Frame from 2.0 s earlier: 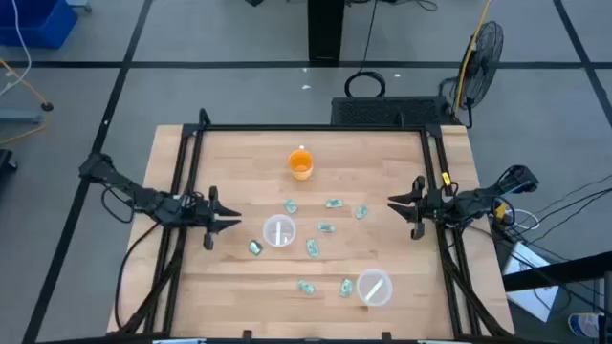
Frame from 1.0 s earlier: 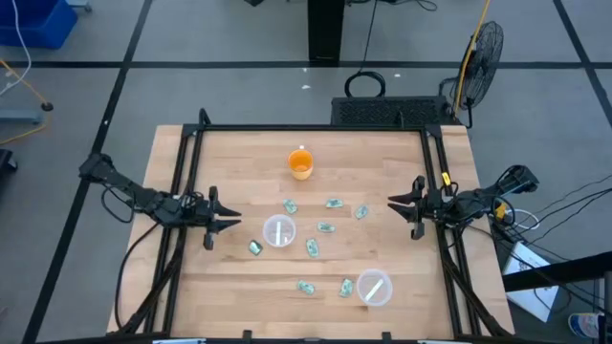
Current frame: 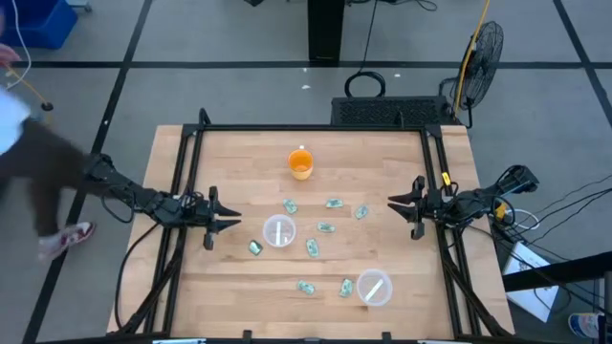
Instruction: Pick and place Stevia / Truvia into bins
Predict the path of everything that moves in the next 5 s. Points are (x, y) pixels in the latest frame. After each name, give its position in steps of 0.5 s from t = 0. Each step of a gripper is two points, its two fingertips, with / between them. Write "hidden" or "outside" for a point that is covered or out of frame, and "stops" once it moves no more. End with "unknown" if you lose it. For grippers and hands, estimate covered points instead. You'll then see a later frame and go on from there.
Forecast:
robot's left gripper: (241, 216)/(241, 222) (241, 216)/(241, 222) (241, 216)/(241, 222) (241, 216)/(241, 221) (237, 209)/(237, 215) (232, 187)/(232, 191) (247, 208)/(249, 213) (244, 240)/(245, 246) (238, 237)/(240, 243) (239, 236)/(241, 241) (244, 241)/(247, 246)

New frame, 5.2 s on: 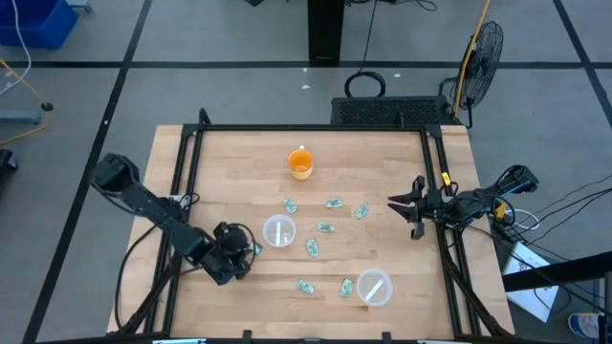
green sweetener packet: (255, 247) (257, 251) (260, 254) hidden hidden hidden hidden (278, 236) stops
robot's left gripper: (249, 246)/(252, 251) (250, 239)/(253, 243) (257, 249)/(257, 250) (278, 235)/(278, 235) (277, 224)/(277, 224) (278, 231)/(278, 232) (277, 228)/(279, 234) (279, 222)/(281, 228) (294, 203)/(296, 211) stops
robot's right gripper: (387, 204)/(388, 199) (387, 204)/(388, 199) (387, 204)/(388, 199) (387, 204)/(388, 199) (387, 204)/(388, 199) (387, 204)/(387, 199) (386, 205)/(387, 199) (384, 205)/(385, 196) (369, 207)/(371, 198) stops

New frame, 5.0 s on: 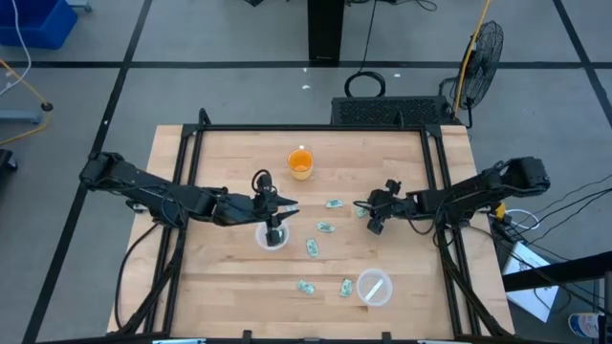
green sweetener packet: (361, 212) (360, 210) (357, 222) (369, 267) (375, 283) hidden hidden (375, 285) stops
robot's left gripper: (298, 202)/(299, 210) (297, 202)/(299, 210) (297, 203)/(298, 210) (296, 203)/(298, 210) (296, 203)/(298, 210) (296, 203)/(298, 210) (296, 203)/(298, 210) (295, 203)/(297, 210) (299, 214)/(301, 221) (298, 200)/(301, 206) (284, 194)/(288, 199)
robot's right gripper: (364, 207)/(367, 200) (366, 206)/(367, 206) (357, 217)/(357, 217) (373, 271)/(373, 271) (373, 285)/(373, 285) (373, 285)/(372, 284) (372, 286)/(370, 280) (378, 291)/(375, 284) (369, 264)/(366, 257) (354, 231)/(354, 224) (357, 230)/(357, 223)

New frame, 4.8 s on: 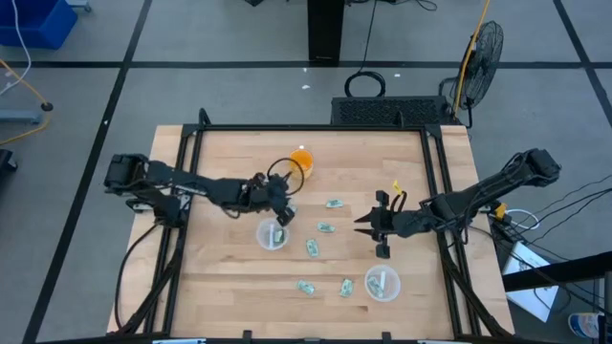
green sweetener packet: (290, 205) (290, 205) (290, 205) (289, 204) (289, 203) (275, 219) hidden hidden hidden hidden (272, 234)
robot's left gripper: (286, 194)/(289, 199) (285, 196)/(289, 200) (285, 197)/(289, 202) (284, 198)/(286, 201) (290, 198)/(290, 198) (274, 218)/(274, 218) (271, 229)/(271, 230) (269, 231)/(269, 232) (269, 226)/(270, 229) (269, 231)/(271, 234) (277, 216)/(279, 219)
robot's right gripper: (355, 229)/(355, 222) (360, 229)/(360, 223) (357, 227)/(357, 220) (356, 227)/(357, 220) (356, 227)/(357, 220) (356, 227)/(357, 220) (356, 227)/(356, 220) (356, 227)/(356, 221) (356, 227)/(356, 221) (348, 229)/(349, 220) (339, 205)/(342, 196)

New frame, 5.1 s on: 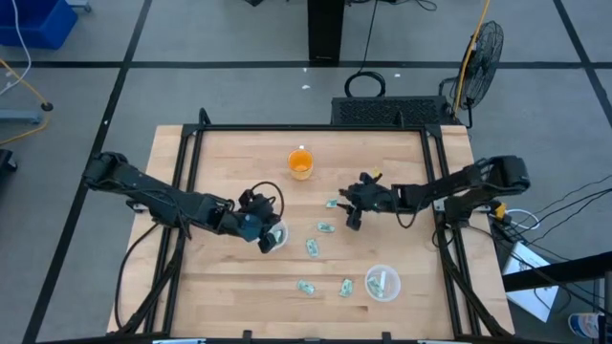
green sweetener packet: (334, 203) (335, 212) (336, 221) (349, 242) (379, 280) (379, 279) (380, 278) (380, 280) hidden (380, 281) (380, 281)
robot's left gripper: (279, 216)/(280, 220) (278, 216)/(280, 219) (278, 216)/(280, 219) (278, 214)/(280, 218) (278, 214)/(280, 217) (278, 214)/(280, 217) (278, 214)/(280, 217) (279, 214)/(280, 217) (279, 214)/(280, 217) (292, 219)/(293, 222) (302, 274)/(302, 278)
robot's right gripper: (336, 204)/(339, 195) (337, 201)/(340, 193) (337, 202)/(337, 201) (353, 256)/(353, 256) (380, 276)/(380, 276) (382, 280)/(382, 280) (379, 277)/(379, 276) (377, 283)/(374, 278) (364, 274)/(361, 268) (349, 241)/(349, 236) (347, 236)/(347, 230)

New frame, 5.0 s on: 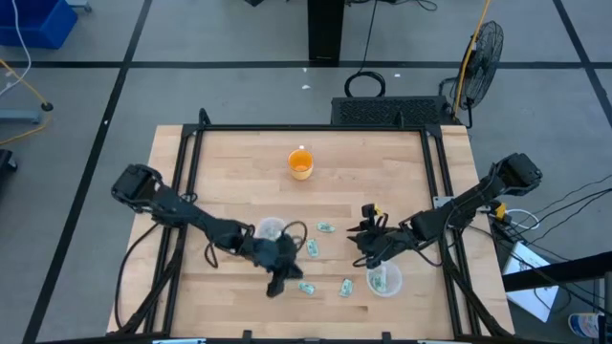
green sweetener packet: (306, 287) (306, 287) (306, 287) (308, 286) (310, 285) (312, 284) (311, 282) (310, 280) (298, 267) (276, 238) (277, 233)
robot's left gripper: (302, 274)/(302, 278) (299, 285)/(298, 288) (304, 283)/(302, 292) (302, 280)/(300, 290) (302, 277)/(301, 283) (304, 278)/(304, 280) (308, 275)/(306, 286) (309, 279)/(308, 284) (297, 259)/(297, 259) (266, 234)/(267, 235) (268, 226)/(271, 232)

